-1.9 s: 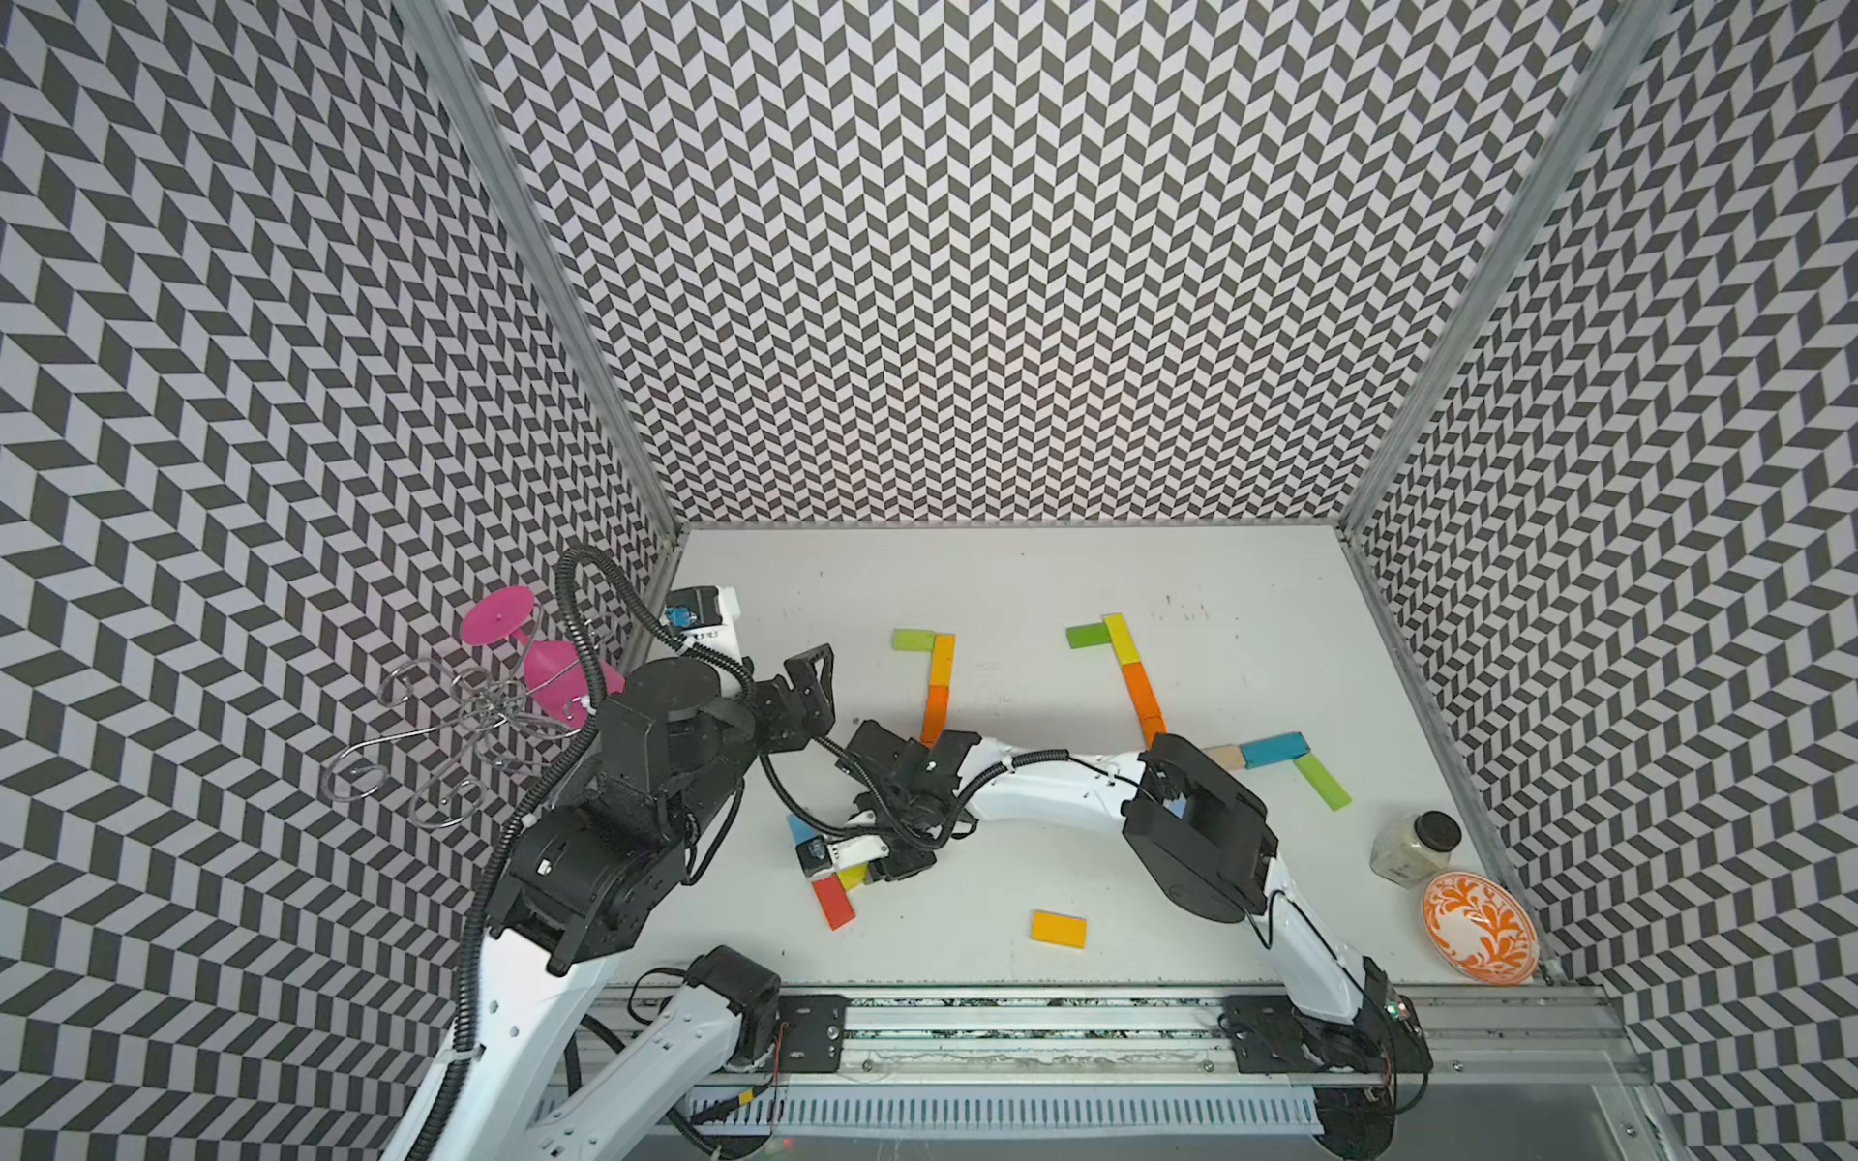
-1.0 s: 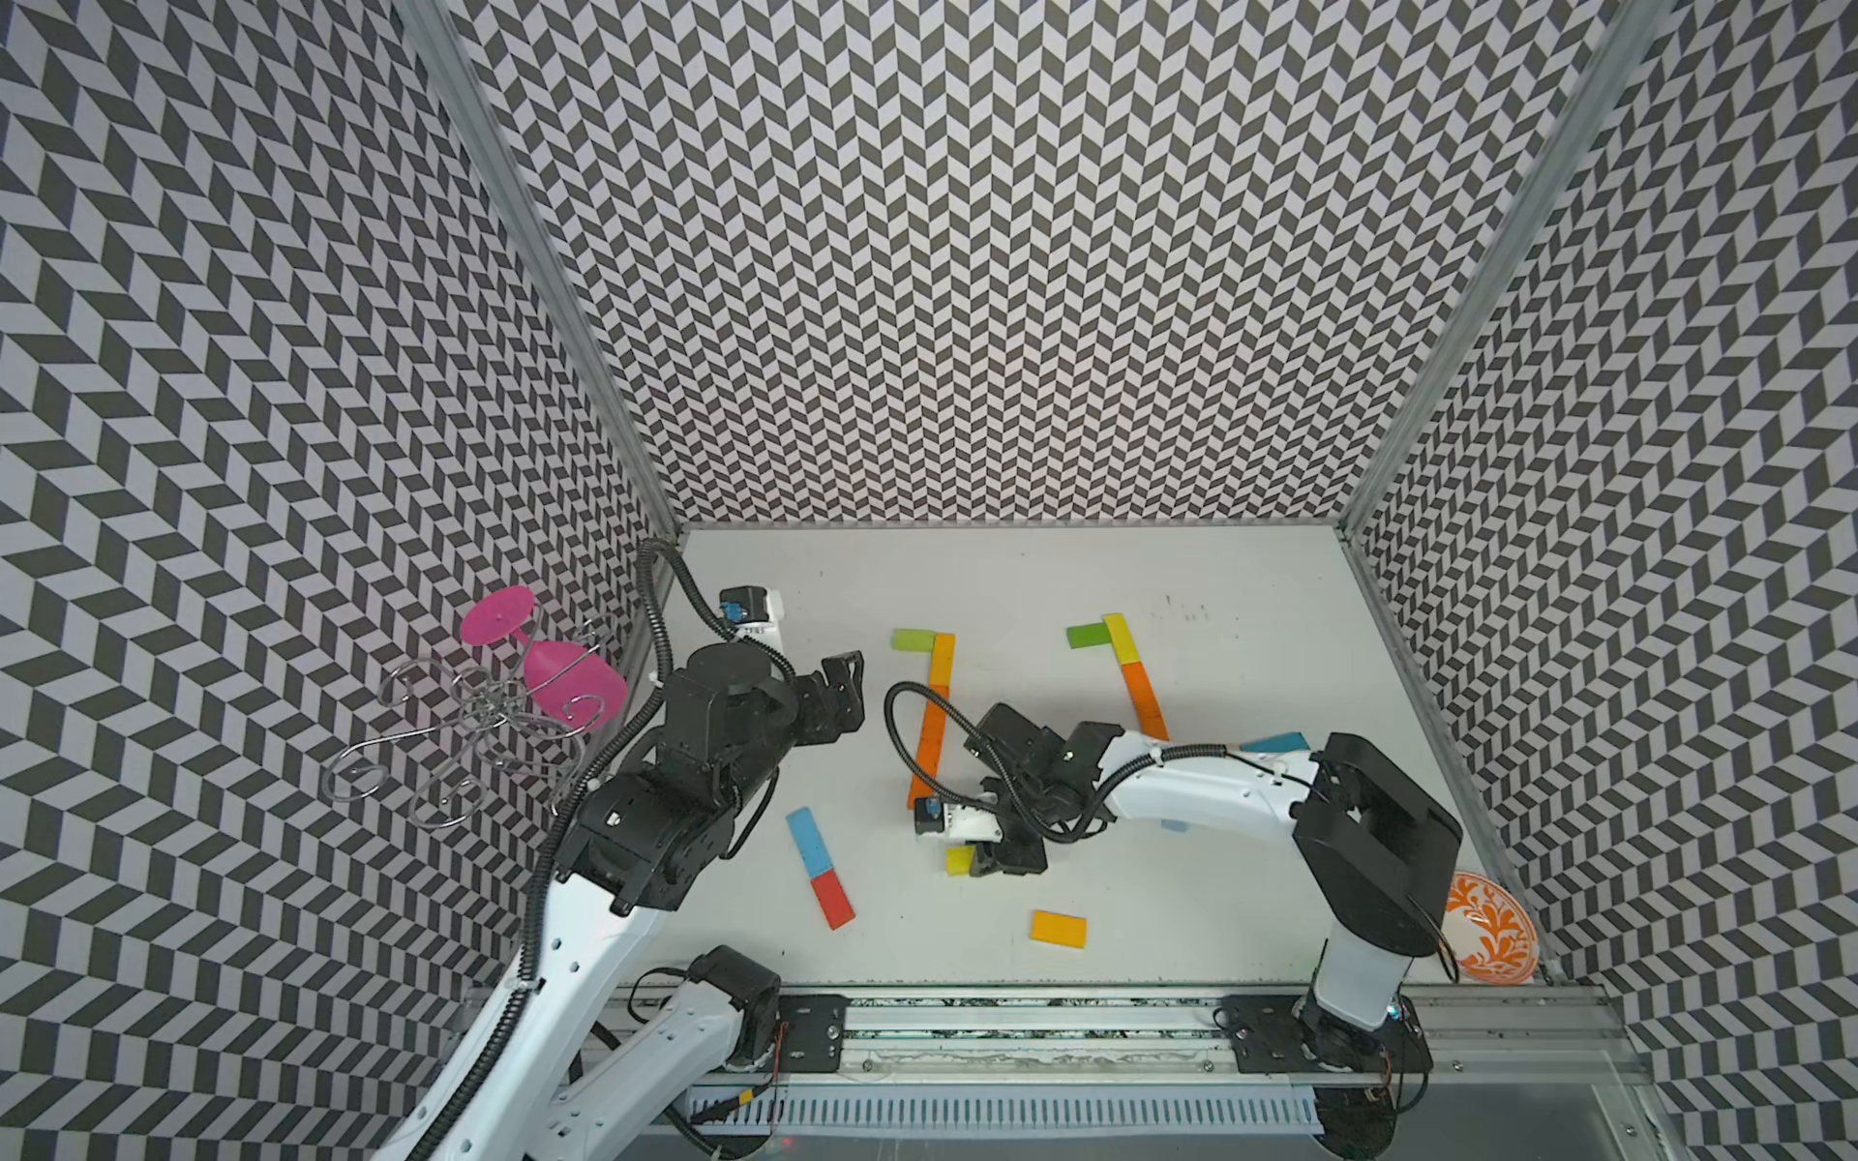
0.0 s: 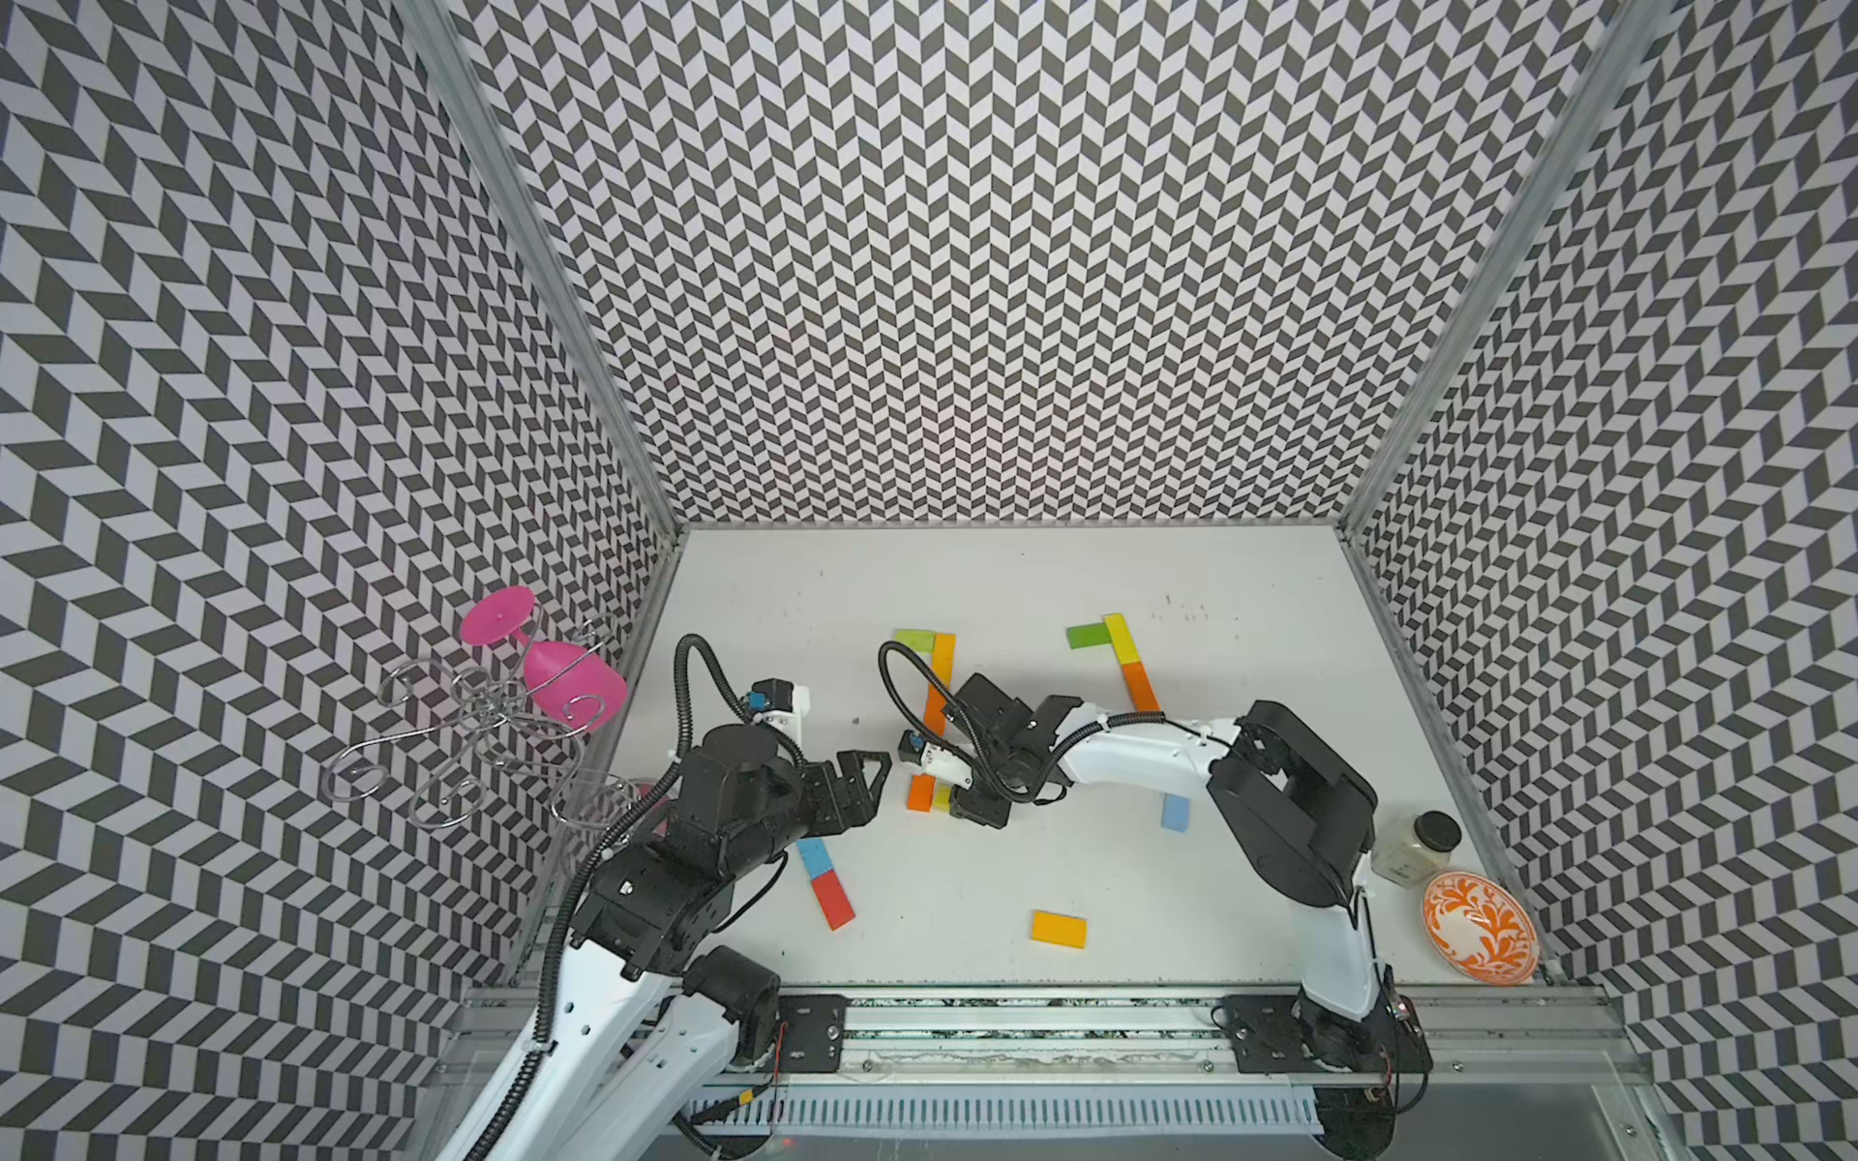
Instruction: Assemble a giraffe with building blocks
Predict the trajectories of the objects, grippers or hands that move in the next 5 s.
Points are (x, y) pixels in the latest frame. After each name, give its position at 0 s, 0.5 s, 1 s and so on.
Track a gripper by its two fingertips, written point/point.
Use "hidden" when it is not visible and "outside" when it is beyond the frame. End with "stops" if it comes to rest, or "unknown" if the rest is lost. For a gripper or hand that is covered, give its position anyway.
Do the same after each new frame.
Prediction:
light blue block: (810, 842) (810, 842) (810, 842) (810, 842) (810, 842) (810, 842) (810, 842) (810, 842) (815, 842) (822, 842) (859, 717)
robot's left gripper: (831, 768)/(888, 759) (831, 768)/(888, 759) (831, 769)/(888, 759) (830, 768)/(887, 759) (809, 757)/(878, 736) (800, 830)/(870, 791) (783, 851)/(840, 814) (785, 853)/(833, 823) (794, 844)/(830, 821) (811, 832)/(826, 823) (854, 691)/(870, 687)
robot's right gripper: (953, 812)/(959, 794) (949, 818)/(954, 796) (951, 819)/(957, 793) (949, 823)/(956, 788) (973, 756)/(986, 714) (1026, 824)/(1040, 779) (1016, 834)/(1029, 789) (1013, 841)/(1023, 799) (1009, 850)/(1018, 810) (1004, 856)/(1012, 816) (1023, 838)/(1035, 798)

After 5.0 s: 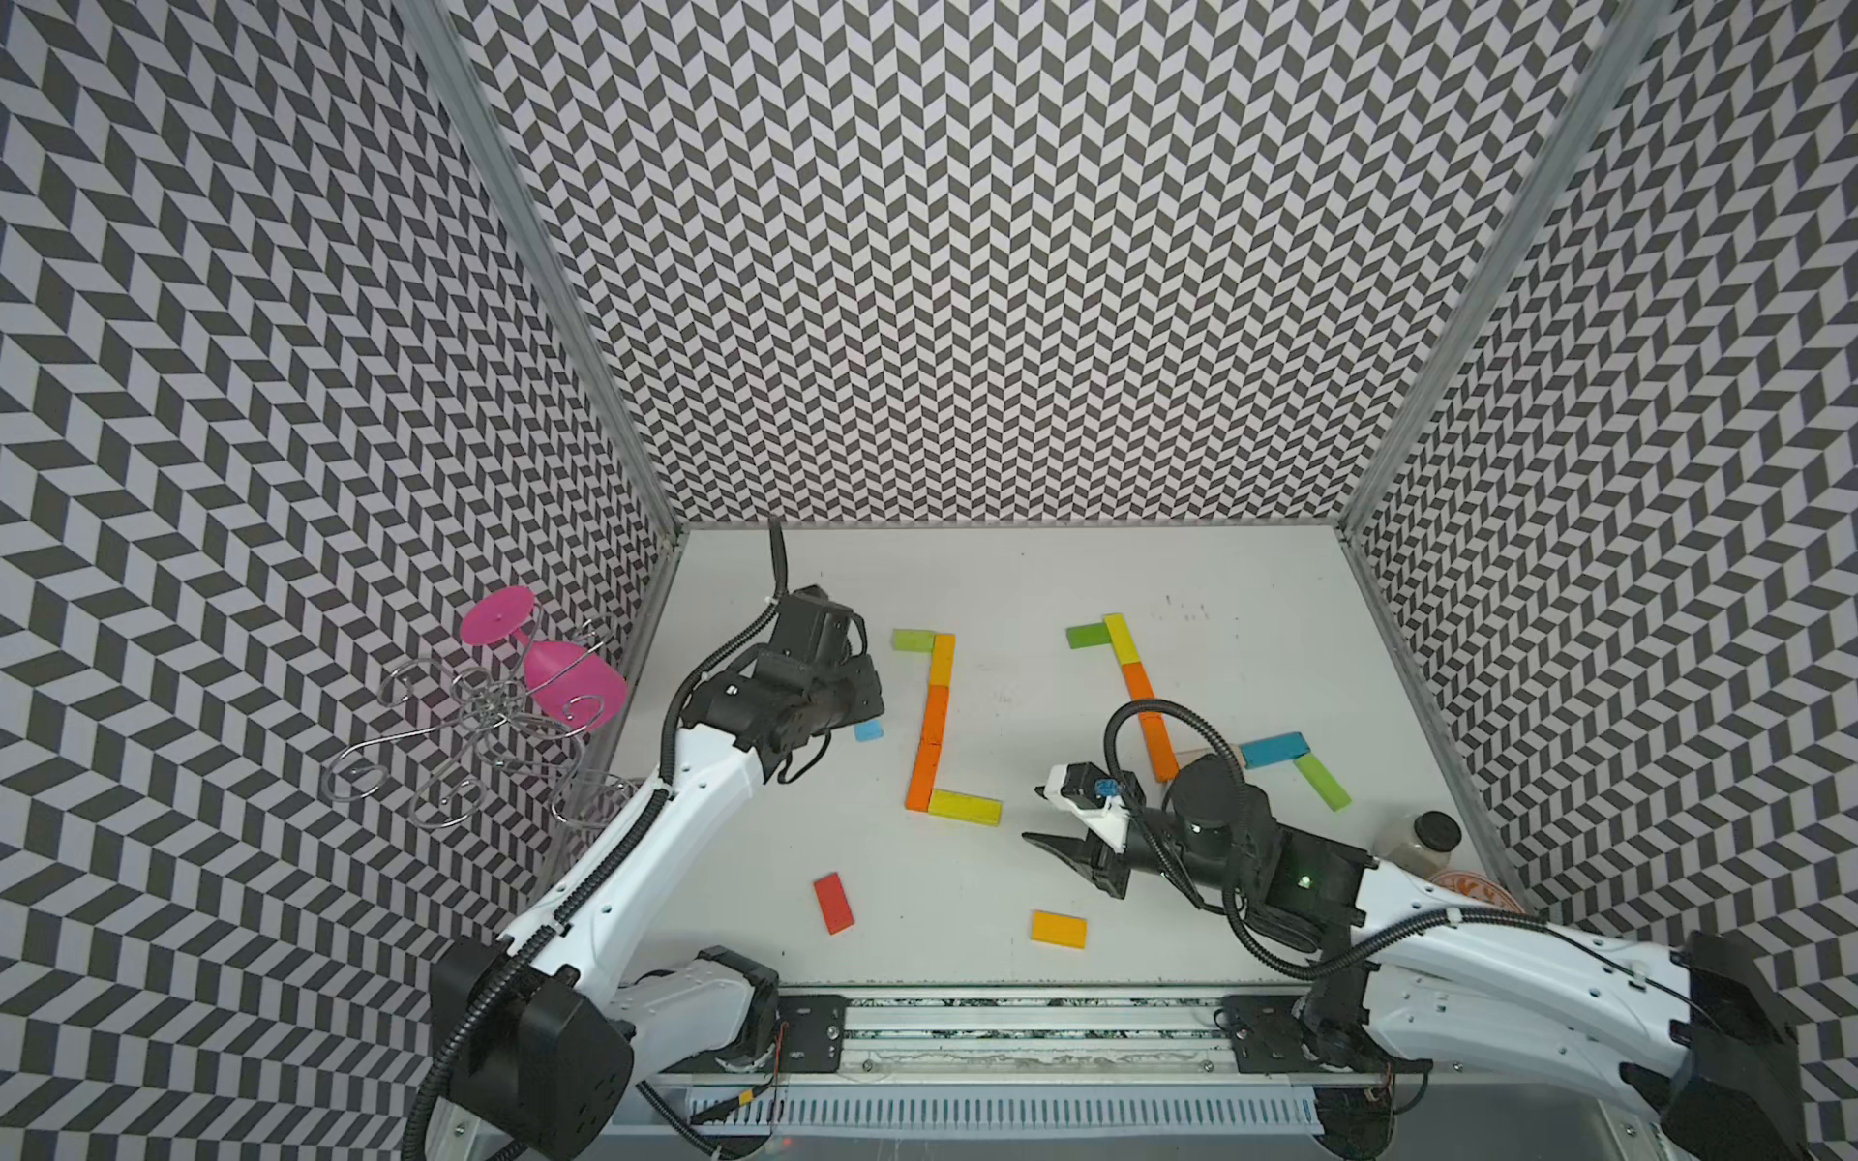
light blue block: (859, 717) (1007, 700) hidden hidden hidden hidden hidden (1044, 821) stops
robot's left gripper: (854, 691)/(870, 687) (1024, 670)/(1037, 680) (1081, 761)/(1086, 777) (1073, 811)/(1071, 828) (1076, 802)/(1071, 843) (1076, 814)/(1072, 845) (1074, 818)/(1071, 840) (1062, 816)/(1061, 835) (1055, 814)/(1053, 832) (1052, 809)/(1049, 834) (1049, 797)/(1046, 838)
robot's right gripper: (1023, 838)/(1035, 798) (1121, 781)/(1146, 749) (1198, 765)/(1230, 735) (1193, 767)/(1225, 738) (1191, 767)/(1223, 738) (1186, 767)/(1218, 738) (1183, 769)/(1214, 740) (1176, 769)/(1206, 740) stops

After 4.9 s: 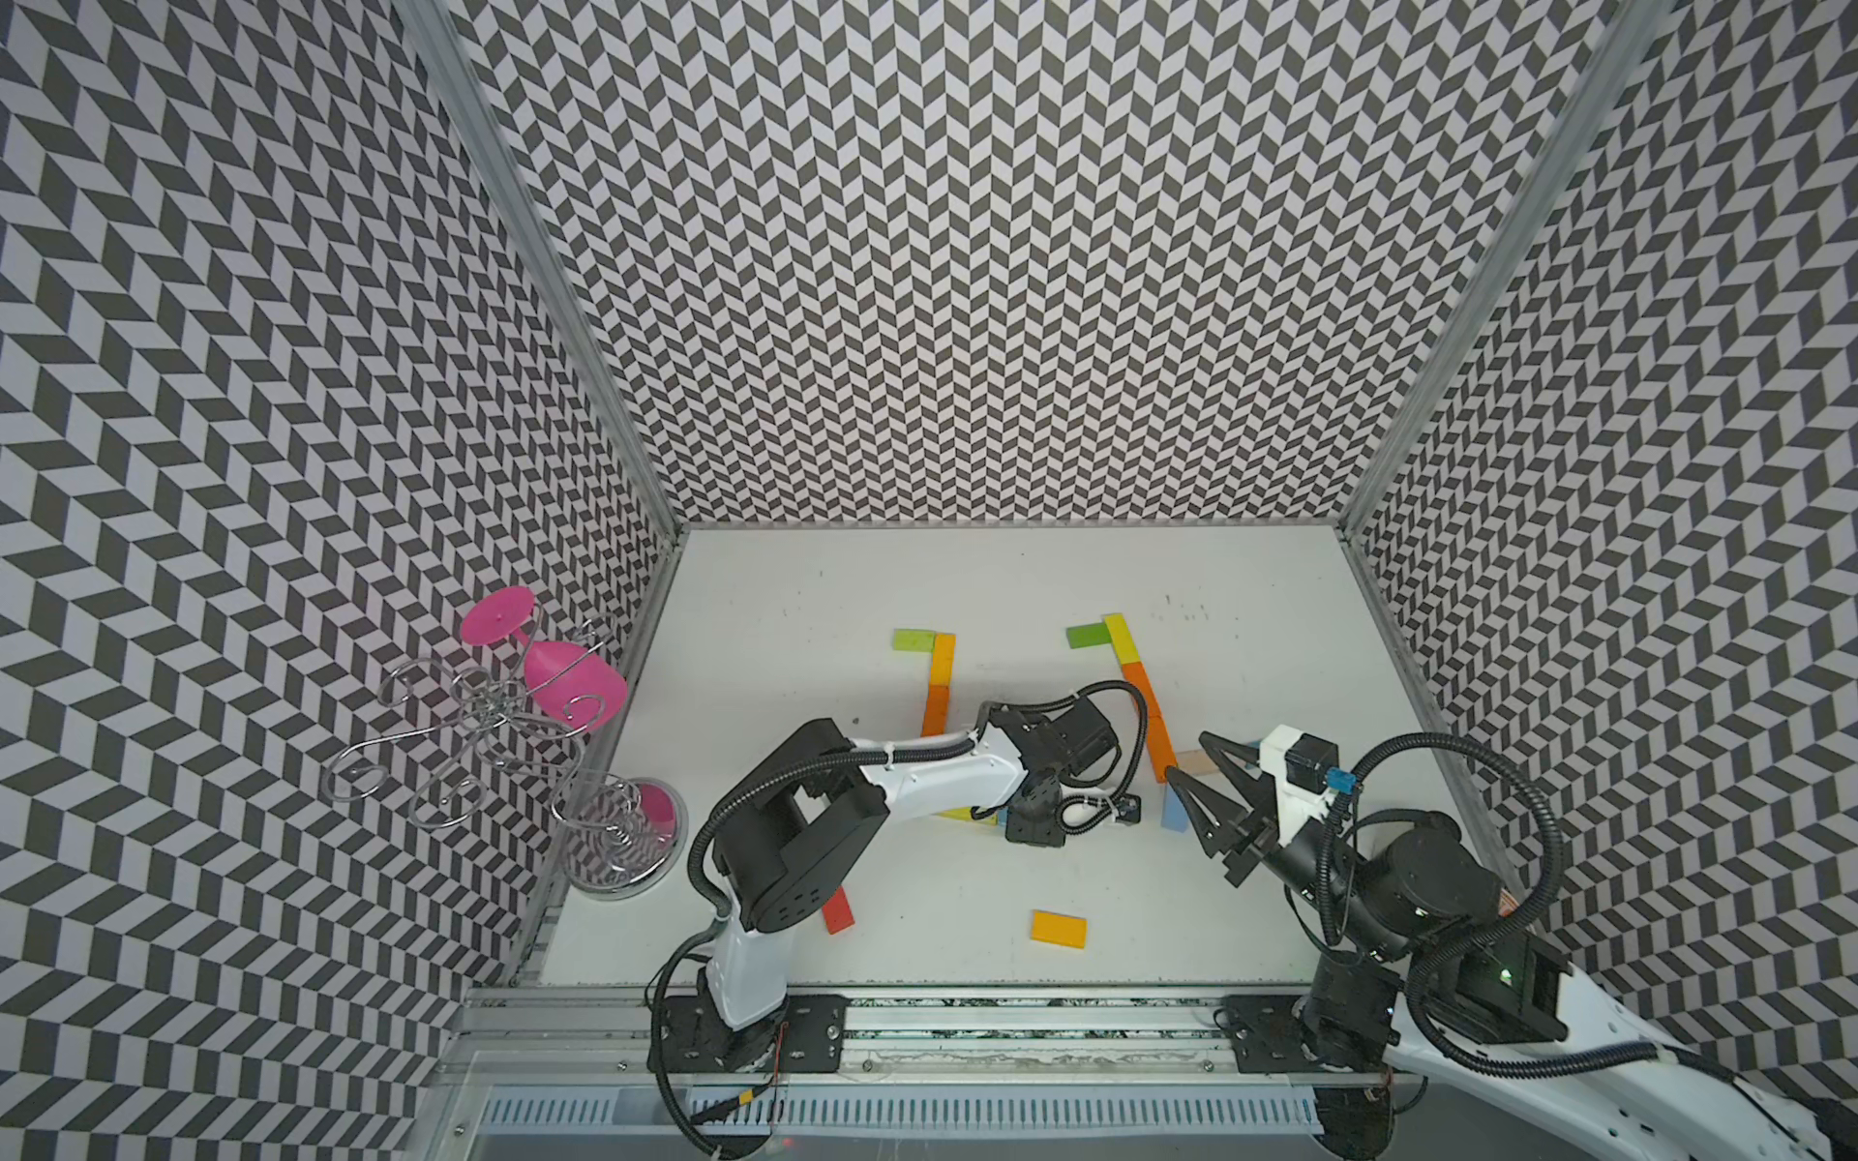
robot's left gripper: (1049, 800)/(1046, 837) (1071, 762)/(1067, 822) (963, 678)/(1002, 726) (878, 744)/(928, 751) (891, 752)/(942, 756) (891, 745)/(941, 750) stops
robot's right gripper: (1163, 771)/(1194, 741) (1149, 775)/(1187, 738) (1103, 797)/(1135, 754) (1037, 943)/(1058, 898) (1038, 954)/(1070, 909) (1039, 947)/(1058, 924) (1048, 910)/(1071, 900) (1030, 881)/(1074, 872) (1047, 921)/(1091, 915) (1058, 922)/(1079, 919) (1061, 884)/(1082, 882)

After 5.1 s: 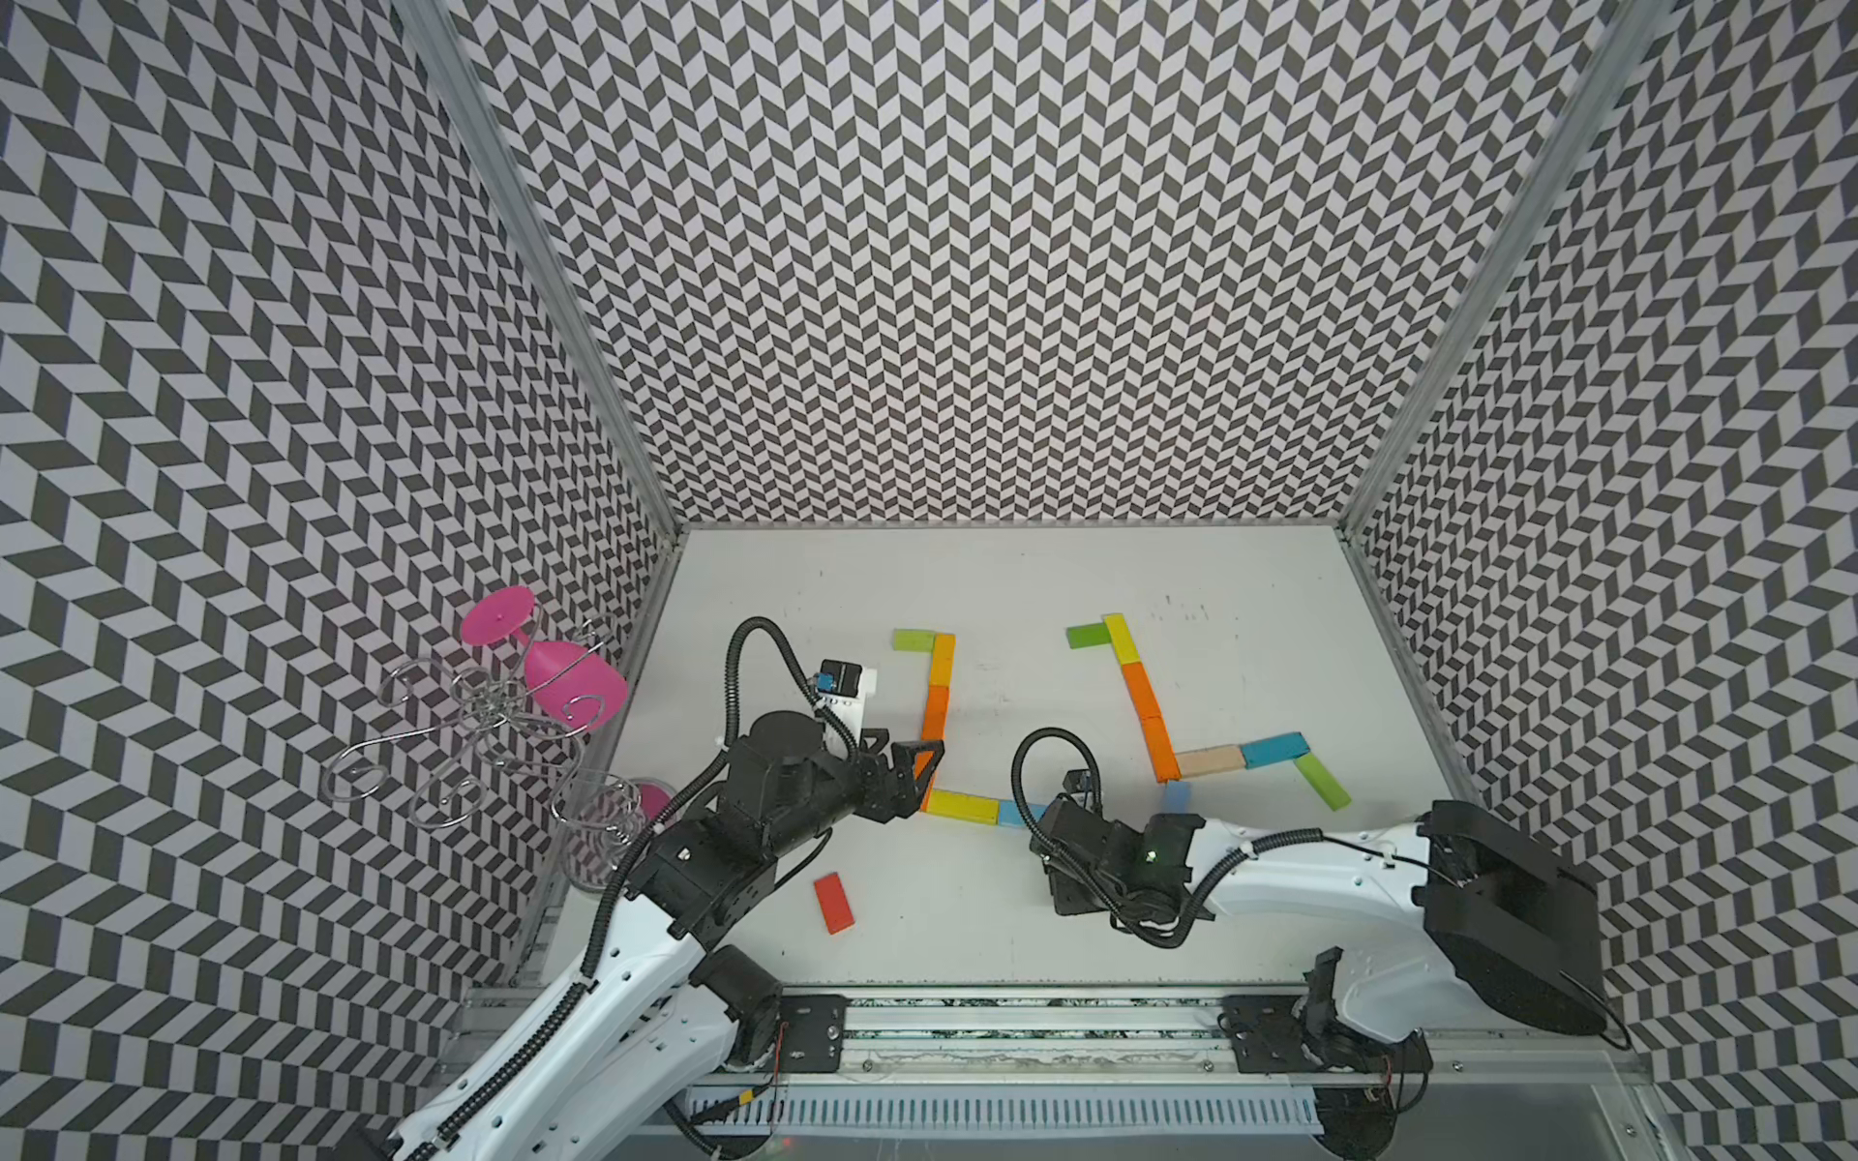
red block: (833, 900) (833, 900) (833, 900) (833, 900) (833, 900) (833, 900) (833, 900) hidden (854, 887) (898, 825) (905, 833)
robot's left gripper: (889, 734)/(941, 745) (890, 734)/(942, 747) (889, 733)/(942, 746) (888, 733)/(942, 746) (863, 746)/(923, 745) (831, 869)/(904, 840) (808, 924)/(871, 890) (815, 919)/(860, 898) (840, 892)/(860, 885) (892, 827)/(912, 827) (895, 832)/(914, 837)
robot's right gripper: (1060, 878)/(1080, 875) (1054, 861)/(1076, 859) (1052, 856)/(1079, 854) (1040, 853)/(1084, 848) (1044, 796)/(1089, 790) (1042, 838)/(1076, 819) (1036, 835)/(1063, 814) (1048, 839)/(1074, 817) (1059, 834)/(1085, 813) stops

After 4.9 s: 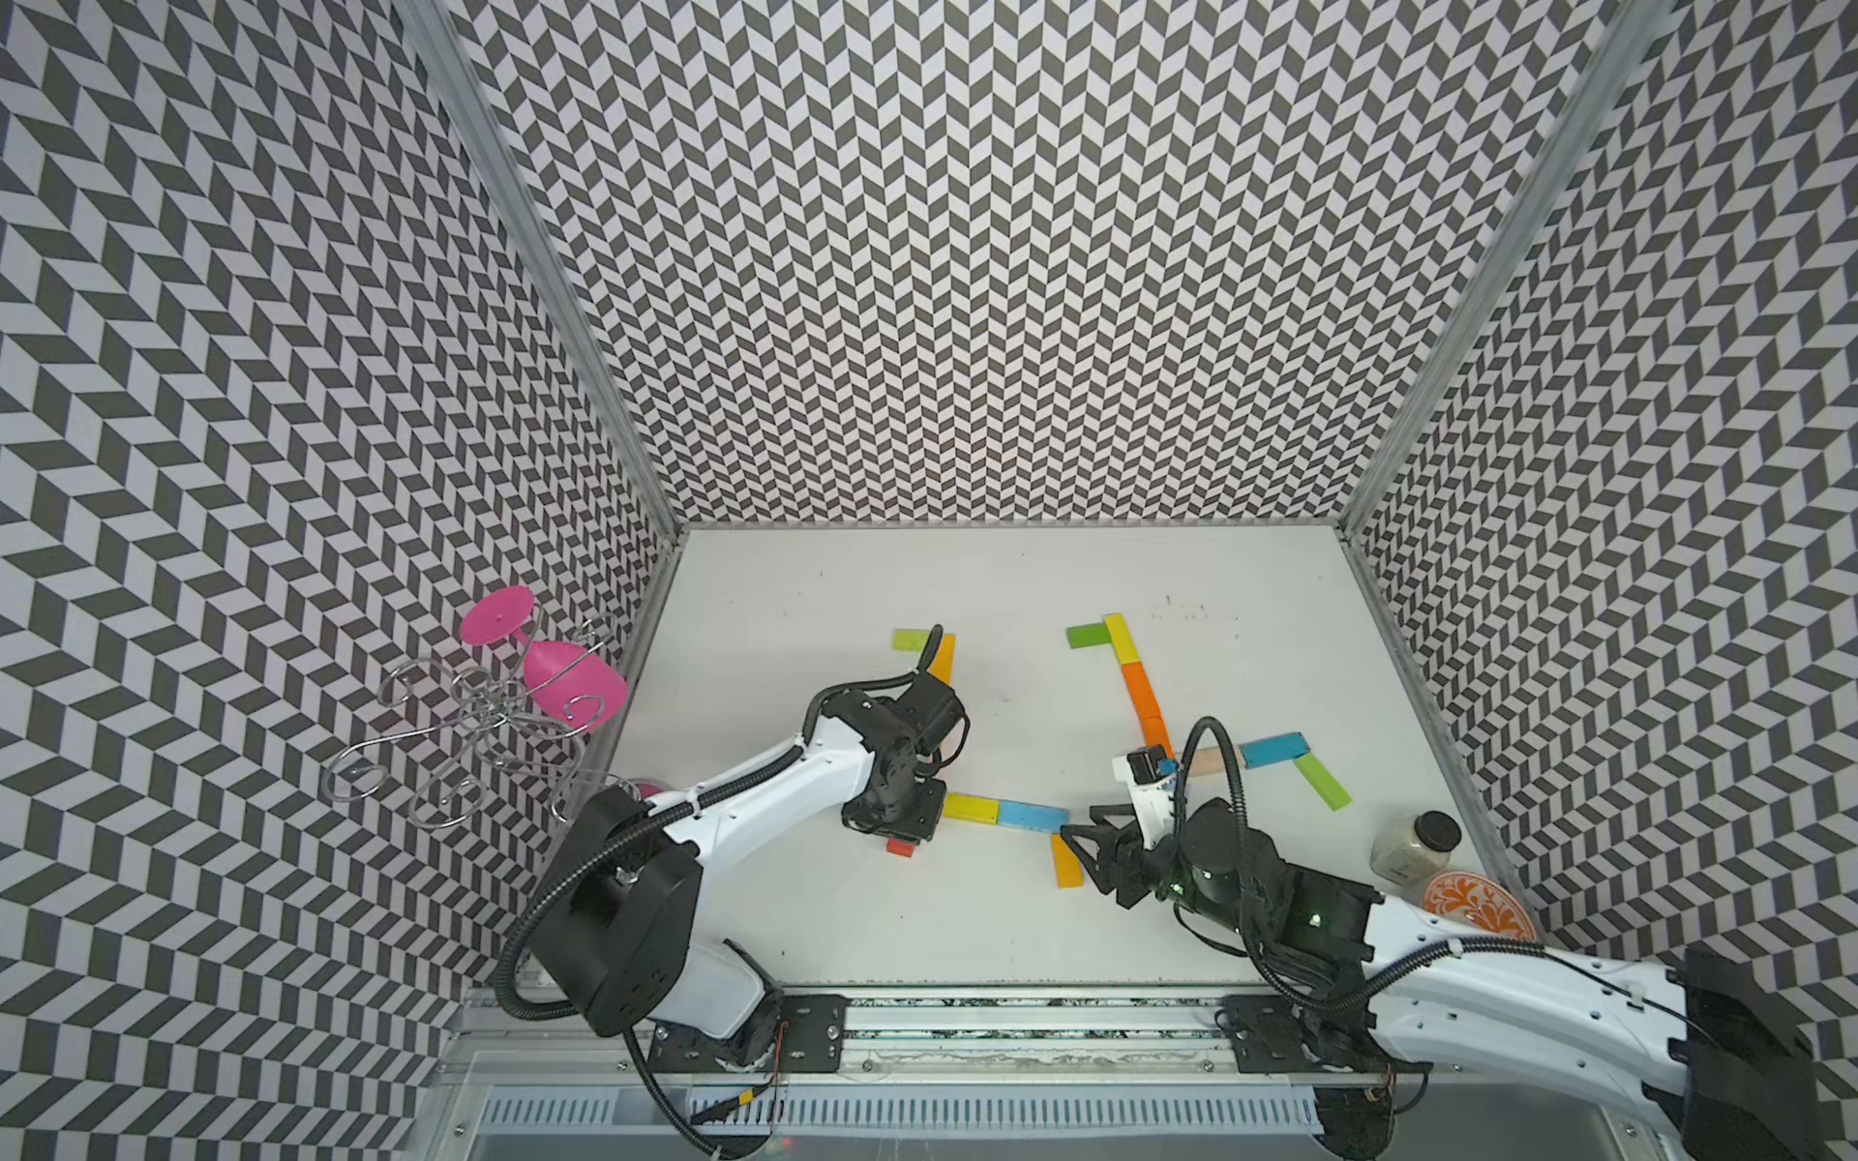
robot's left gripper: (897, 828)/(916, 833) (891, 851)/(910, 858) (878, 846)/(921, 863) (890, 851)/(912, 860) (892, 845)/(912, 855) (890, 834)/(912, 844) (891, 828)/(921, 842) (891, 806)/(934, 825) (863, 670)/(929, 683) (796, 620)/(879, 609) (732, 707)/(808, 681)
robot's right gripper: (1063, 828)/(1089, 813) (1062, 828)/(1089, 812) (1063, 828)/(1090, 812) (1065, 825)/(1092, 810) (1065, 825)/(1092, 811) (1066, 824)/(1093, 810) (1066, 823)/(1094, 809) (1067, 822)/(1094, 809) (1088, 779)/(1120, 765) (1165, 678)/(1205, 677) (1274, 685)/(1329, 698)

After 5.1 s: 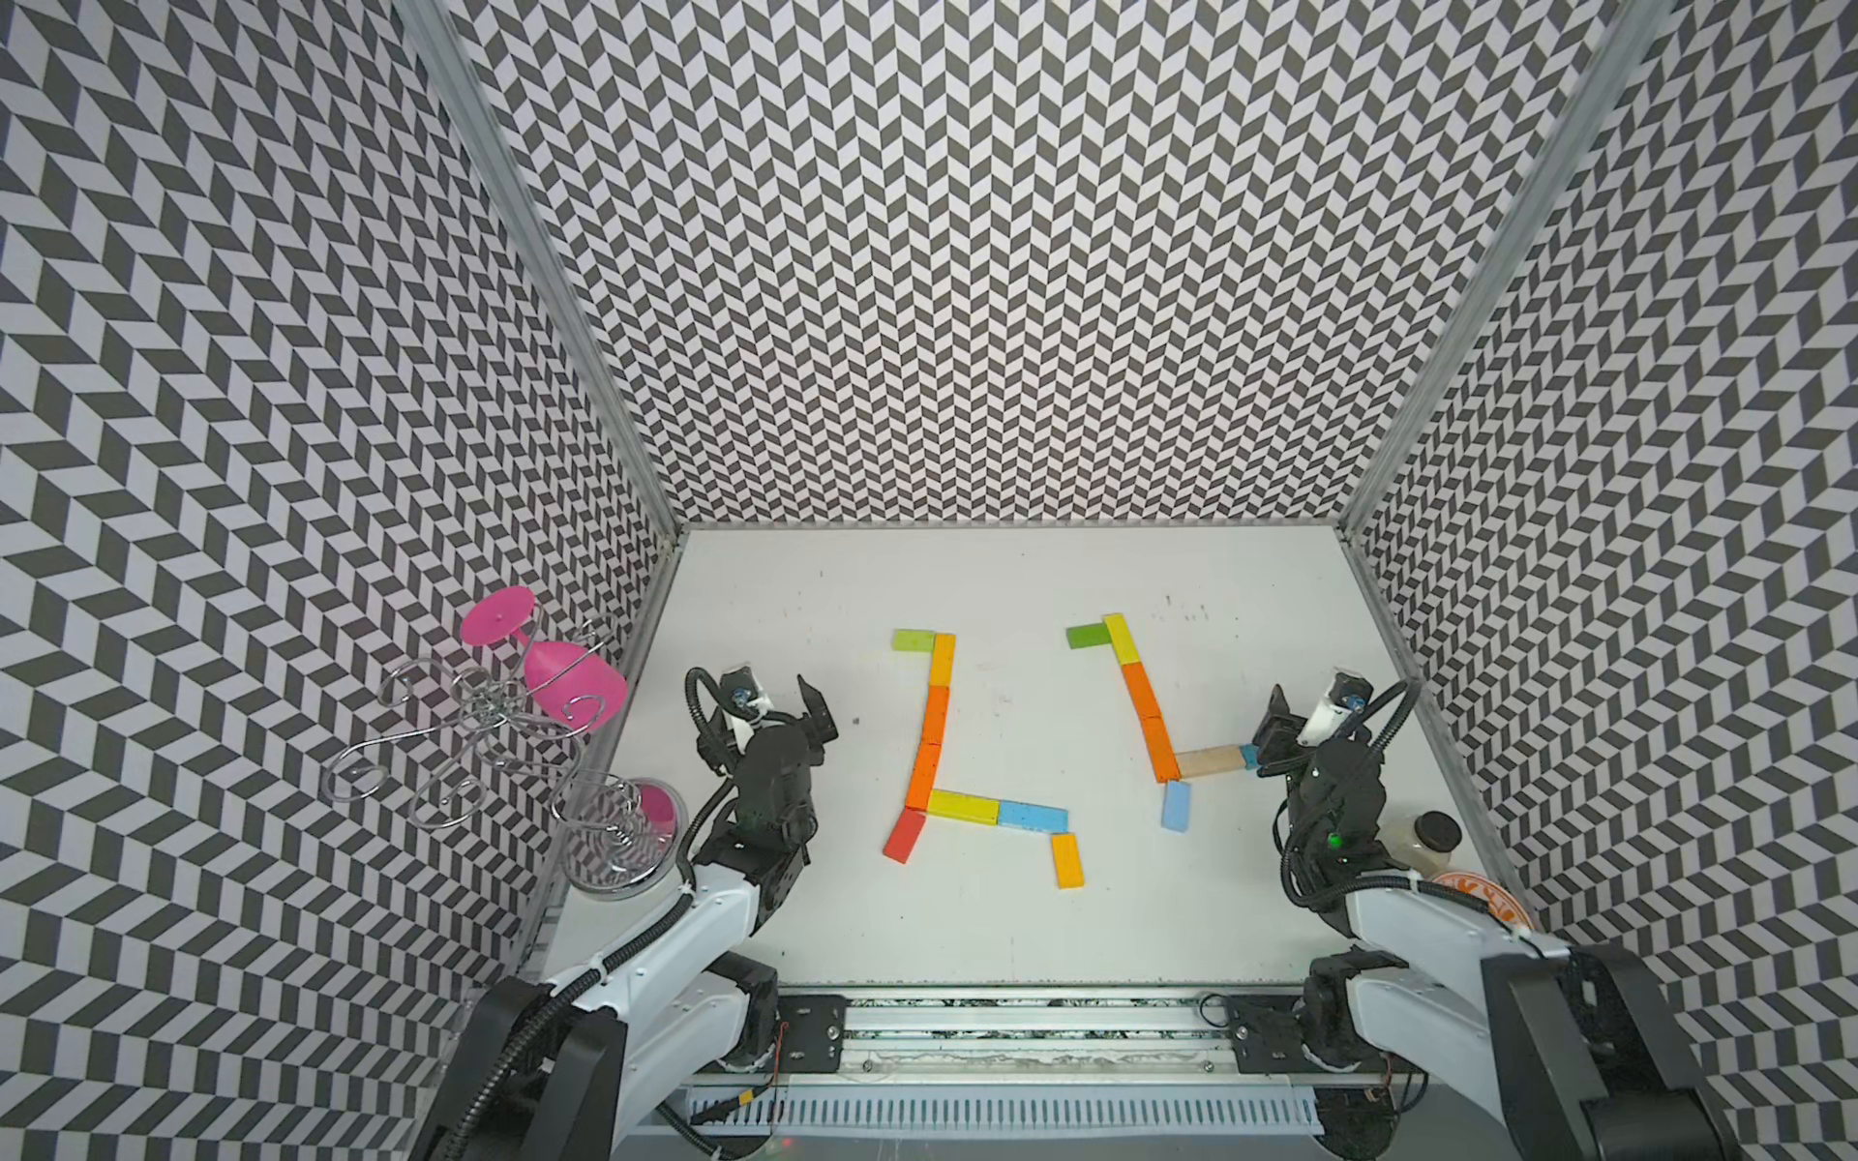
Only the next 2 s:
robot's left gripper: (722, 708)/(798, 679) (677, 725)/(751, 691) (724, 670)/(797, 656) stops
robot's right gripper: (1276, 688)/(1329, 701) (1248, 673)/(1302, 681) (1229, 653)/(1303, 660) stops

